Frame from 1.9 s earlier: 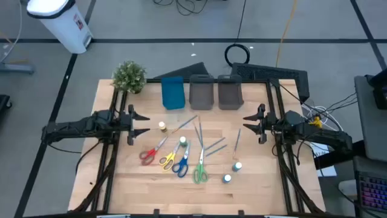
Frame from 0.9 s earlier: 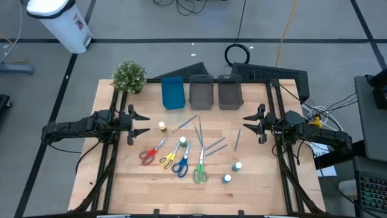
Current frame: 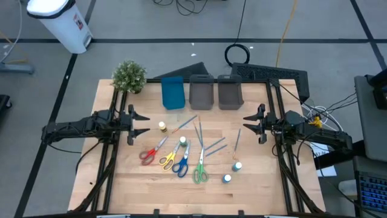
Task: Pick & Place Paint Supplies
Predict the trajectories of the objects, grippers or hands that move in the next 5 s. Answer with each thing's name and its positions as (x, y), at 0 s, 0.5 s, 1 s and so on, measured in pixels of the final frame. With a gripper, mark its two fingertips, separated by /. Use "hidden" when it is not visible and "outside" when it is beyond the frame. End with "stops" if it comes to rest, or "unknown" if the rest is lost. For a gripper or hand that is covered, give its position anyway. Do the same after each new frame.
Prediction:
robot's left gripper: (151, 120)/(151, 129) (151, 120)/(151, 129) (151, 120)/(151, 129) (151, 120)/(151, 129) (151, 120)/(151, 129) (151, 120)/(151, 129) (150, 117)/(150, 127) (150, 110)/(151, 119) (159, 113)/(160, 121) (163, 116)/(165, 125) (164, 120)/(166, 128)

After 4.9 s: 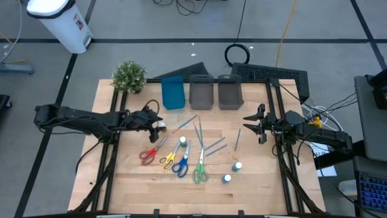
robot's left gripper: (164, 120)/(166, 128) (164, 120)/(166, 128) (164, 120)/(166, 129) (164, 122)/(166, 127) (168, 118)/(169, 120) (162, 118)/(164, 123) (161, 120)/(165, 130) (162, 119)/(164, 127) stops

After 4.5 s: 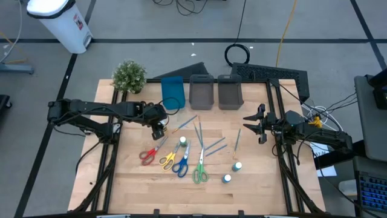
yellow paint bottle with white cap: (163, 127) (163, 127) (163, 127) (163, 127) (163, 127) (163, 127) (164, 123) (166, 116) hidden hidden hidden
robot's left gripper: (162, 120)/(164, 127) (162, 120)/(164, 127) (162, 120)/(164, 127) (162, 120)/(165, 127) (163, 121)/(165, 128) (163, 121)/(164, 128) (163, 122)/(164, 126) (166, 105)/(168, 109) (171, 81)/(174, 85) (164, 76)/(167, 79) (164, 79)/(166, 81)

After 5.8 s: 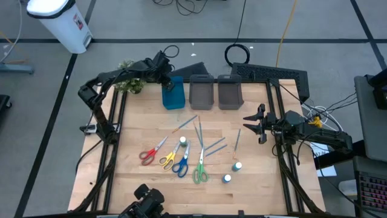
robot's left gripper: (165, 80)/(168, 83) (159, 74)/(168, 82) (165, 68)/(173, 79) (171, 89)/(174, 105) (160, 97)/(161, 112) (161, 98)/(162, 113) (161, 98)/(162, 113) (161, 97)/(163, 112) (161, 99)/(163, 113) (162, 100)/(163, 115) (164, 103)/(166, 116)
robot's right gripper: (242, 126)/(242, 121) (242, 126)/(242, 121) (242, 126)/(242, 121) (242, 126)/(242, 121) (242, 126)/(242, 121) (243, 124)/(243, 119) (246, 122)/(246, 117) (250, 124)/(249, 117) (245, 141)/(243, 130) (244, 158)/(242, 148) (244, 166)/(242, 156)

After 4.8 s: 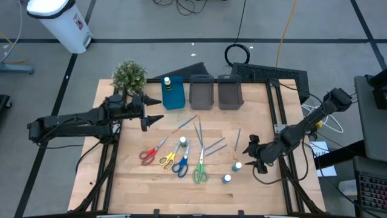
light blue paint bottle with white cap: (237, 167) (237, 167) (237, 167) (236, 161) (230, 141) (220, 130) (209, 128) (205, 129) (204, 129) (202, 126) (199, 121)
robot's left gripper: (162, 102)/(164, 116) (167, 103)/(170, 117) (168, 104)/(170, 117) (168, 103)/(170, 116) (171, 101)/(172, 114) (194, 103)/(195, 118) (205, 114)/(203, 130) (208, 118)/(208, 134) (208, 123)/(208, 130) (206, 122)/(205, 127) (198, 115)/(198, 120)
robot's right gripper: (245, 164)/(243, 154) (240, 173)/(238, 163) (235, 174)/(233, 164) (234, 170)/(234, 166) (224, 145)/(223, 141) (208, 130)/(208, 127) (203, 132)/(203, 128) (202, 135)/(203, 132) (202, 135)/(202, 132) (205, 138)/(205, 130) (206, 130)/(208, 121)

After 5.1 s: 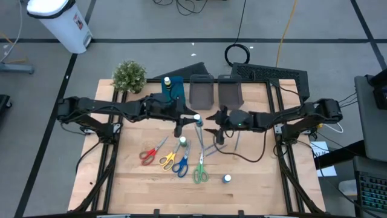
light blue paint bottle with white cap: (198, 120) (198, 120) (198, 121) (197, 123) (197, 123) (197, 123) (197, 123) (198, 124) (194, 114) (183, 90) (177, 79)
robot's left gripper: (198, 114)/(198, 120) (198, 115)/(198, 120) (199, 115)/(199, 120) (192, 105)/(194, 122) (199, 112)/(200, 126) (196, 112)/(196, 126) (197, 118)/(196, 127) (197, 118)/(197, 126) (195, 115)/(195, 120) (179, 84)/(181, 89) (174, 73)/(176, 76)
robot's right gripper: (203, 129)/(205, 119) (196, 130)/(197, 121) (196, 128)/(196, 124) (196, 129)/(197, 125) (197, 129)/(197, 126) (197, 129)/(197, 126) (197, 129)/(197, 126) (197, 129)/(197, 126) (196, 128)/(198, 121) stops

